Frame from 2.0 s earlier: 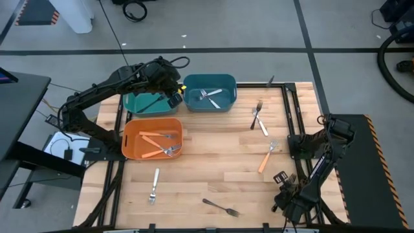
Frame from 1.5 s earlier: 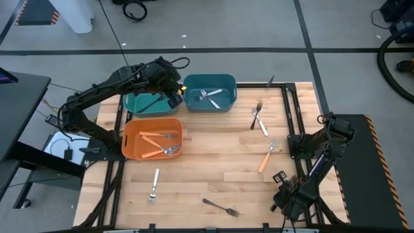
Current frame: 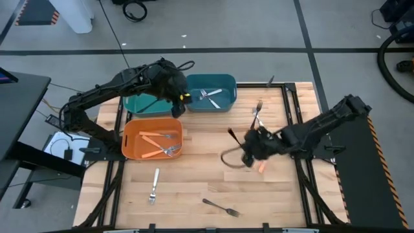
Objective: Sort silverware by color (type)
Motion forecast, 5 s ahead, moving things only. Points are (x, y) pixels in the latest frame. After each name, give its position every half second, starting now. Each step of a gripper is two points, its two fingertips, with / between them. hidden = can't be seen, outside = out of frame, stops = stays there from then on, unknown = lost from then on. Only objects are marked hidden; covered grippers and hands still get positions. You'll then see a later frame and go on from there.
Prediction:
dark metal fork: (239, 141) (229, 123) (219, 104) (221, 100) (220, 93) (191, 90) (161, 92) (155, 95) (154, 97) (156, 100) (158, 102)
robot's left gripper: (192, 98)/(193, 102) (208, 109)/(207, 113) (218, 100)/(218, 104) (224, 94)/(224, 98) (225, 94)/(225, 94) (199, 81)/(199, 82) (168, 82)/(169, 82) (163, 91)/(163, 91) (160, 91)/(161, 92) (158, 90)/(161, 93) (165, 91)/(167, 94)
robot's right gripper: (240, 146)/(240, 145) (220, 110)/(220, 110) (218, 106)/(218, 106) (219, 102)/(219, 102) (220, 99)/(220, 99) (223, 90)/(225, 88) (229, 79)/(231, 77) (233, 77)/(236, 75) (233, 77)/(236, 75) (235, 81)/(238, 79) (251, 106)/(254, 106)

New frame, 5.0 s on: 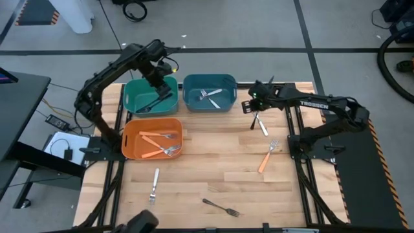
dark teal bin: (210, 93) (210, 93) (210, 93) (210, 93) (210, 93) (216, 94) (220, 96) (220, 96) (220, 96) (218, 96) (214, 95)
robot's right gripper: (251, 106)/(254, 106) (252, 120)/(255, 120) (255, 128)/(258, 127) (258, 124)/(261, 122) (259, 125)/(261, 124) (269, 127)/(269, 127) (269, 129)/(270, 128) (268, 124)/(268, 123) (273, 124)/(273, 124) (252, 101)/(253, 101) (240, 95)/(240, 95)

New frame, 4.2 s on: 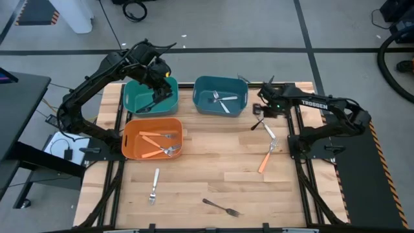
dark teal bin: (220, 96) (217, 96) (211, 94) (208, 94) stops
robot's right gripper: (264, 117)/(264, 118) (247, 98)/(247, 98) (237, 93)/(237, 93) (241, 89)/(241, 89) (269, 114)/(270, 114) (270, 129)/(272, 128) (268, 133)/(272, 130) (267, 134)/(271, 131) (271, 132)/(272, 131) (268, 129)/(269, 129) (263, 124)/(266, 123)

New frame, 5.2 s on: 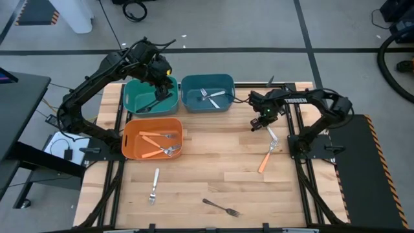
dark metal fork: (263, 120) (263, 120) (271, 120) (273, 120) (274, 120) (274, 120) (274, 121) (274, 121) (275, 121) hidden hidden
white-handled fork: (268, 127) (268, 128) (277, 129) (272, 127) (262, 123) (242, 99) (225, 80) (218, 80) (207, 92) (202, 97) (202, 97)
robot's right gripper: (264, 126)/(267, 124) (267, 125)/(267, 125) (273, 128)/(273, 128) (269, 124)/(269, 124) (257, 118)/(257, 118) (240, 100)/(240, 100) (222, 71)/(222, 71) (218, 78)/(219, 77) (225, 79)/(226, 77) (261, 108)/(264, 106) (269, 140)/(272, 139)

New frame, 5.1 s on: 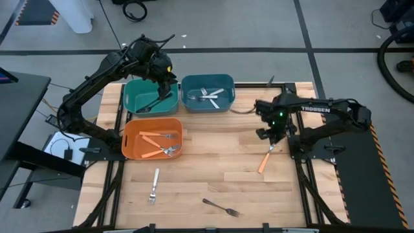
orange-handled fork: (268, 156) (268, 156) (268, 156) (268, 156) (263, 146) (249, 120) (236, 95) (219, 83) (216, 87) (212, 88) (200, 92)
robot's left gripper: (176, 77)/(178, 82) (176, 77)/(178, 82) (176, 77)/(178, 82) (176, 77)/(178, 81) (176, 76)/(178, 81) (180, 72)/(182, 77) (193, 73)/(196, 76) (213, 76)/(216, 79) (216, 72)/(218, 75) (218, 75)/(218, 76) (206, 81)/(206, 81)
robot's right gripper: (271, 145)/(274, 144) (269, 145)/(273, 145) (270, 148)/(273, 149) (266, 154)/(270, 155) (267, 153)/(268, 153) (256, 145)/(257, 145) (237, 91)/(238, 91) (218, 79)/(219, 78) (213, 85)/(214, 85) (213, 87)/(214, 86) (212, 90)/(214, 88)

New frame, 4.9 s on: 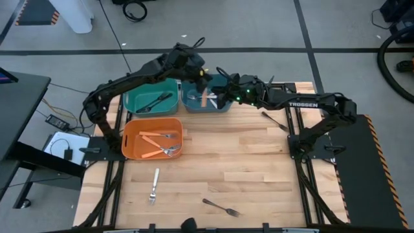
orange-handled fork: (206, 87) (177, 110) (148, 133) (146, 140) (156, 147) (149, 146) stops
robot's left gripper: (213, 78)/(213, 78) (168, 112)/(168, 112) (157, 134)/(158, 135) (161, 136)/(161, 137) (168, 132)/(168, 136) (173, 141)/(173, 146) (176, 151)/(175, 156) stops
robot's right gripper: (211, 89)/(213, 87) (217, 88)/(219, 85) (219, 90)/(221, 87) (216, 99)/(218, 97) (216, 117)/(218, 114) (219, 161)/(220, 158) (229, 200)/(229, 197) (231, 213)/(231, 209) (236, 220)/(237, 217) (237, 218)/(239, 215) (241, 221)/(243, 218)

